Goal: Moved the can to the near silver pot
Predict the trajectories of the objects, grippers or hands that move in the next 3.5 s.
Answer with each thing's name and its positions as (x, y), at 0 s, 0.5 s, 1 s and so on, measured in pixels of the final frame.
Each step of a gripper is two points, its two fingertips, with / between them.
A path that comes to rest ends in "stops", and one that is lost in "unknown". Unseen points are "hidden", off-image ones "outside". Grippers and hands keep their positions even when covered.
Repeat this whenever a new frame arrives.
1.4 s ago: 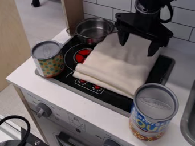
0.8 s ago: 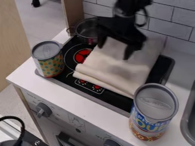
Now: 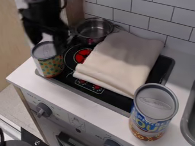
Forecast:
yellow can with green dots: (48, 59) (48, 59) (48, 59) (49, 57) (54, 56) (65, 50) (72, 46) (75, 45)
black robot gripper: (35, 45)/(59, 55) (18, 67)/(42, 78) (21, 73)/(43, 85) (21, 60)/(44, 70) (29, 58)/(50, 69) (42, 54)/(63, 64) (51, 50)/(72, 59) (45, 48)/(67, 57)

